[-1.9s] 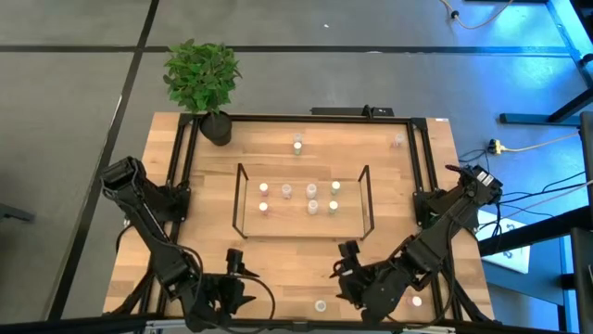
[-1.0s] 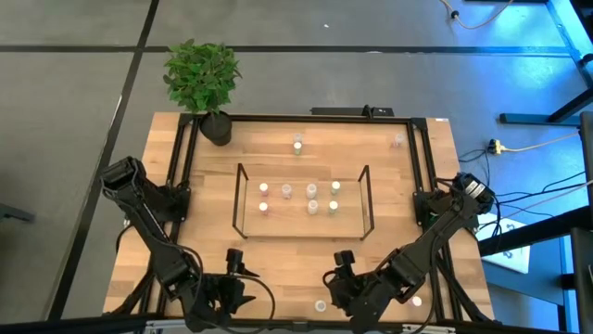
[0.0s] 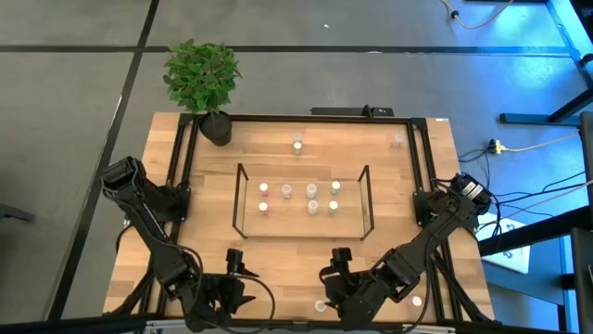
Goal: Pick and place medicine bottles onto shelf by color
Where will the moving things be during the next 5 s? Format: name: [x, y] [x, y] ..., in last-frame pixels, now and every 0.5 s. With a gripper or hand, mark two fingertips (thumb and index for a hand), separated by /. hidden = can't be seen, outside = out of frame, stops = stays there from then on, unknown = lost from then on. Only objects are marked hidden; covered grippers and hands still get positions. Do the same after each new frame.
robot's right gripper: [326, 304]/[322, 276] [324, 306]/[320, 281] [324, 313]/[319, 288] [323, 319]/[316, 295] [323, 320]/[316, 296] [322, 321]/[315, 298] [322, 321]/[315, 297] [321, 319]/[315, 299] [320, 316]/[316, 302] [318, 315]/[315, 304] [314, 312]/[312, 301]

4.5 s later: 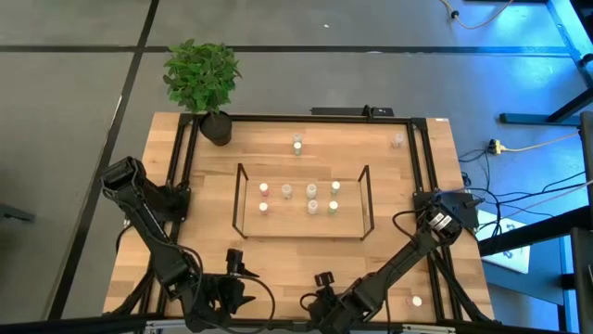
robot's left gripper: [259, 278]/[256, 297] [259, 278]/[256, 297] [259, 278]/[256, 297] [259, 277]/[256, 297] [259, 278]/[256, 297] [259, 278]/[256, 297] [260, 260]/[262, 280] [251, 271]/[252, 291] [251, 275]/[250, 296] stops
robot's right gripper: [318, 315]/[315, 304] [314, 312]/[312, 301] [305, 291]/[304, 280] [298, 269]/[298, 258] [300, 264]/[300, 253] stops

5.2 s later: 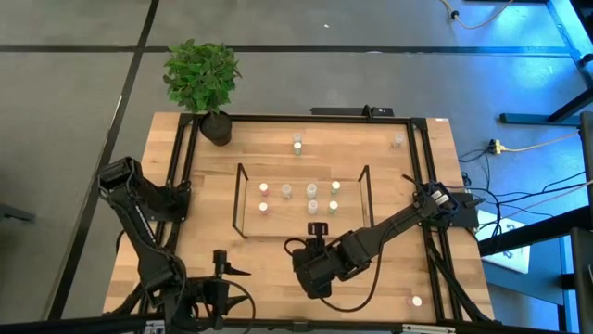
robot's right gripper: [304, 263]/[304, 252] [309, 260]/[310, 249] [309, 243]/[311, 233] [305, 234]/[308, 225] [307, 230]/[311, 221] [306, 233]/[310, 223] [306, 234]/[310, 223] [306, 235]/[310, 222] [308, 234]/[312, 222] [308, 233]/[313, 219] [315, 237]/[318, 222]

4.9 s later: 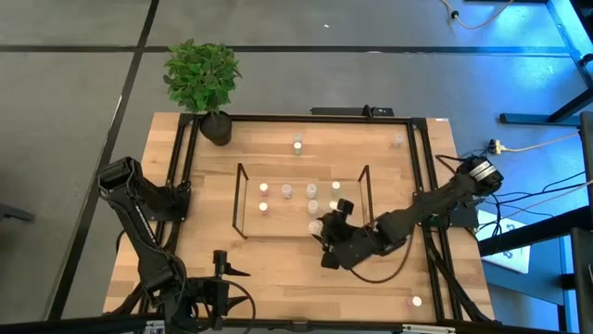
human hand: outside outside outside outside outside [55, 200]/[60, 206] [65, 98]/[73, 98] [11, 32]/[19, 29] outside outside outside
robot's left gripper: [250, 277]/[249, 297] [250, 277]/[249, 297] [250, 277]/[249, 297] [252, 275]/[251, 296] [252, 295]/[246, 315] stops
robot's right gripper: [312, 234]/[317, 219] [341, 273]/[338, 256] [375, 310]/[368, 292] [397, 314]/[395, 296] [411, 317]/[409, 299] [414, 319]/[410, 301] [413, 312]/[410, 296] [418, 312]/[415, 296] [416, 309]/[413, 293] [413, 311]/[410, 295] [411, 308]/[410, 301]

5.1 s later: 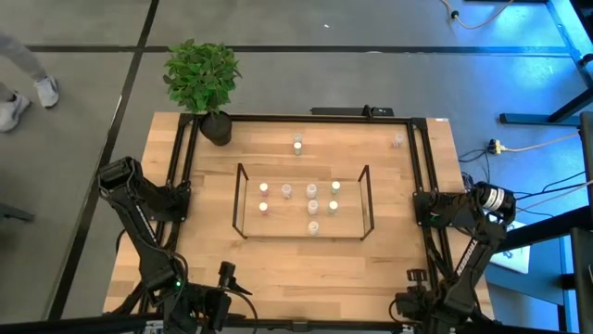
human hand: outside outside outside outside outside [31, 101]/[39, 101] outside outside [14, 47]/[21, 44] [47, 101]/[56, 98] [78, 167]/[88, 165]
robot's right gripper: [409, 308]/[408, 301] [380, 307]/[379, 299] [344, 295]/[343, 287] [324, 287]/[322, 279] [309, 284]/[306, 276] [328, 275]/[328, 267] [328, 276]/[327, 269] [327, 278]/[327, 271] [327, 281]/[326, 268] [330, 286]/[329, 271] [329, 280]/[327, 264]

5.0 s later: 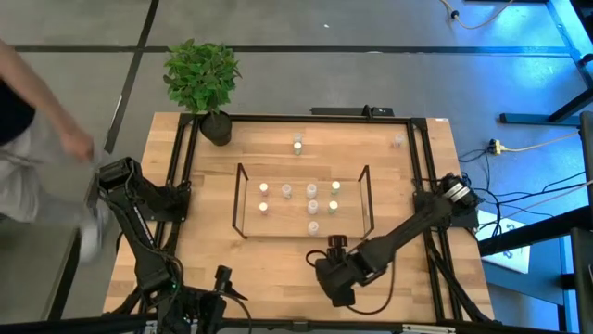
human hand: [81, 161]/[91, 159] [39, 259]/[46, 251] [9, 319]/[16, 312] outside outside outside outside outside outside outside outside
robot's left gripper: [247, 301]/[241, 322] [279, 291]/[272, 312] [303, 299]/[295, 319] [312, 291]/[305, 310] [324, 273]/[322, 291] [324, 276]/[321, 295] [328, 272]/[327, 291] [331, 266]/[330, 284] stops
robot's right gripper: [329, 280]/[327, 264] [339, 287]/[337, 269] [347, 295]/[343, 277] [359, 301]/[354, 283] [366, 308]/[359, 290] [359, 300]/[354, 282] stops

